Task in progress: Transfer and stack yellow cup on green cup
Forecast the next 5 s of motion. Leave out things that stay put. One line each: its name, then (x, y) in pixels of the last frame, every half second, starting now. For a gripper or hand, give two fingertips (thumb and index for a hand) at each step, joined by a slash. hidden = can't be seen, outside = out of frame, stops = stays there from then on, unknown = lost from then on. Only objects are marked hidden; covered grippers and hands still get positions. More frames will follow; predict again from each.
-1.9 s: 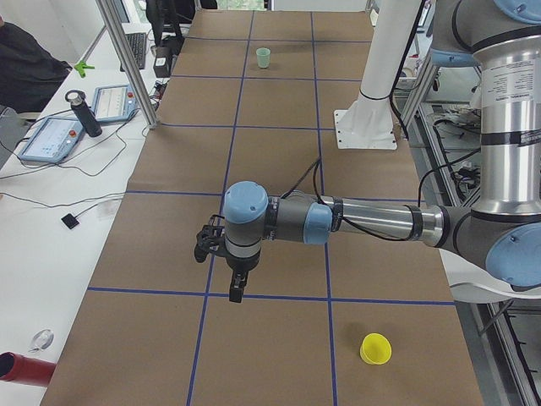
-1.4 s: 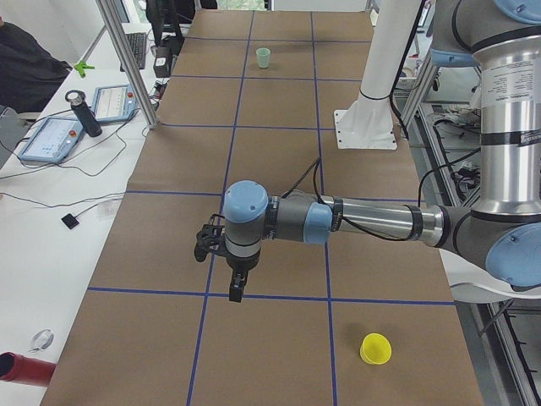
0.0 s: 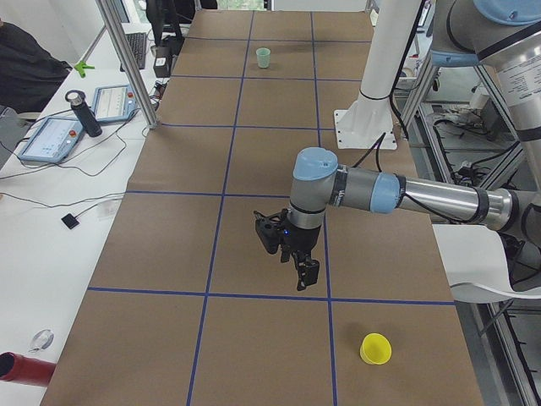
robot's left gripper: (298, 288)/(284, 263) (316, 285)/(294, 267) (337, 291)/(309, 280) (360, 292)/(329, 292) (375, 302)/(343, 308) (369, 314)/(341, 324) (380, 323)/(353, 336) (383, 325)/(358, 340) (387, 332)/(362, 347) (390, 338)/(364, 354) (390, 341)/(364, 357)

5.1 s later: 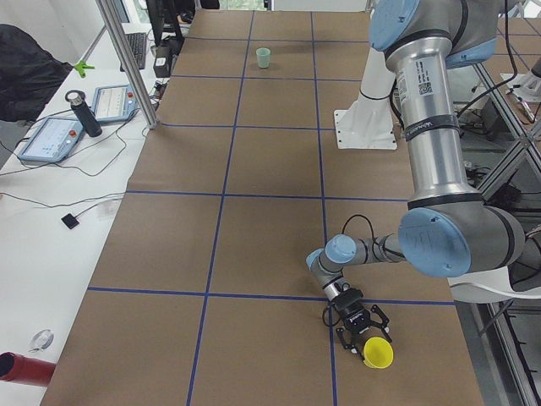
yellow cup: (377, 353) (377, 353) (376, 353) (375, 353) (367, 348) (315, 308) (263, 268) (214, 229) (207, 199) (200, 168) (204, 146)
robot's left gripper: (390, 343)/(365, 359) (392, 347)/(366, 364) (394, 354)/(369, 372) (391, 355)/(368, 370) (388, 356)/(368, 368) (367, 346)/(345, 355) (287, 307)/(264, 308) (225, 242)/(206, 237) (192, 207)/(182, 196) (187, 179)/(186, 168) (204, 147)/(206, 136)
robot's right gripper: (266, 11)/(266, 7) (266, 11)/(266, 7) (266, 11)/(266, 7) (266, 11)/(265, 7) (265, 10)/(265, 6) (265, 10)/(265, 6) (265, 11)/(265, 7) (265, 11)/(265, 7) (265, 11)/(266, 7) (262, 9)/(263, 6) (257, 6)/(258, 3)

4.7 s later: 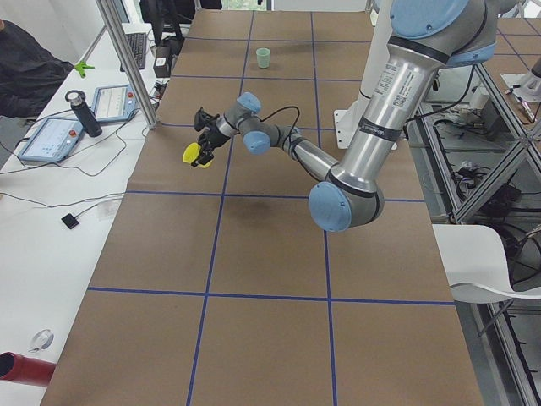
yellow cup: (197, 156) (209, 139) (221, 124) (227, 128) (231, 130) (234, 129) (241, 124) (251, 117) (261, 110) (266, 107) (268, 105)
robot's left gripper: (194, 165)/(194, 154) (208, 139)/(211, 128) (213, 131)/(221, 121) (219, 132)/(229, 123) (224, 138)/(235, 130) (226, 134)/(238, 125) (231, 125)/(242, 117) (244, 117)/(257, 109) (257, 112)/(270, 104) (265, 106)/(278, 99) (266, 107)/(279, 100)
robot's right gripper: (260, 8)/(261, 5) (256, 6)/(257, 3) (257, 7)/(258, 4) (251, 11)/(250, 8) (240, 26)/(239, 22) (242, 48)/(242, 47) (250, 63)/(251, 63) (256, 68)/(256, 68) (262, 74)/(261, 75) (265, 77)/(264, 77) (265, 76)/(264, 77)

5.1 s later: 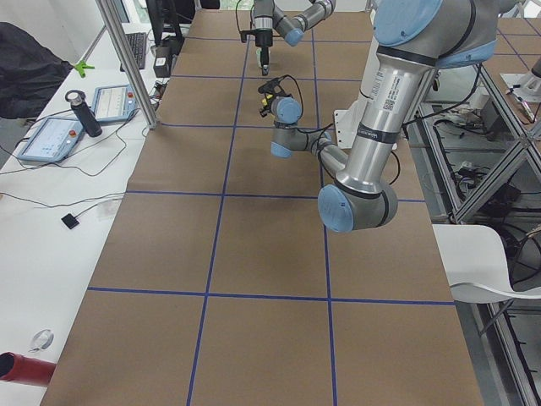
yellow cup: (269, 105) (269, 102) (269, 100) (269, 98) (268, 98) (268, 97) (268, 96) (268, 96) (266, 96) (263, 95) (260, 94)
robot's right gripper: (266, 77)/(265, 78) (267, 80)/(266, 82) (263, 86)/(264, 86) (266, 90)/(266, 90) (266, 91)/(267, 91) (267, 92)/(268, 92) (269, 95)/(269, 95) (270, 95)/(270, 96) (270, 95)/(270, 95) (269, 94)/(269, 94) (263, 93)/(263, 92)

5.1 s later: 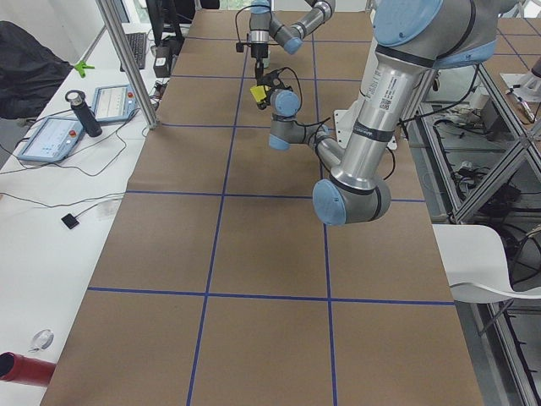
yellow cup: (260, 94) (244, 79) (244, 66) (248, 54) (251, 42) (254, 40) (257, 42) (259, 44) (260, 47) (261, 49) (262, 52)
robot's left gripper: (263, 101)/(281, 91) (262, 102)/(279, 91) (259, 106)/(276, 96) (250, 121)/(266, 110) (233, 140)/(248, 127) (224, 152)/(238, 136) (224, 156)/(238, 140) (223, 157)/(237, 142) stops
robot's right gripper: (260, 91)/(260, 91) (244, 77)/(244, 77) (239, 56)/(240, 56) (246, 45)/(246, 45) (250, 37)/(250, 37) (254, 37)/(254, 36) (256, 38)/(256, 38) (258, 42)/(258, 42) (259, 43)/(259, 43) (258, 44)/(258, 43) (258, 44)/(257, 37)

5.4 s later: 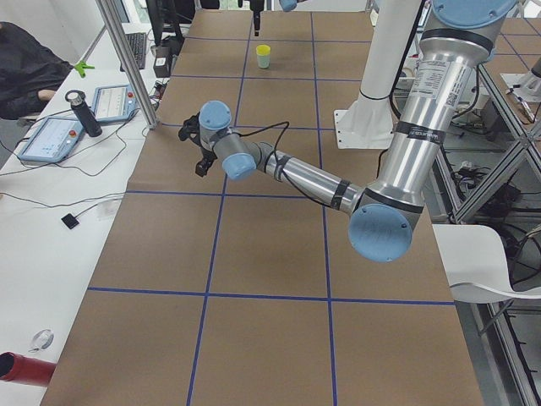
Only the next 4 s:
human hand: (52, 91)/(56, 94) (68, 62)/(74, 65) (75, 63)/(82, 67) (72, 62)/(74, 67) (67, 58)/(63, 65) (51, 51)/(54, 58) (38, 46)/(45, 53) (30, 44)/(39, 52) (25, 44)/(35, 51)
robot's left gripper: (207, 171)/(221, 153) (186, 210)/(204, 190) (195, 253)/(212, 231) (211, 275)/(225, 250) (221, 289)/(233, 261) (236, 299)/(244, 269) (238, 303)/(245, 272) stops
robot's right gripper: (257, 39)/(257, 31) (258, 33)/(256, 25) (262, 23)/(259, 15) (266, 15)/(264, 8) (270, 9)/(269, 2) (273, 9)/(274, 3) stops

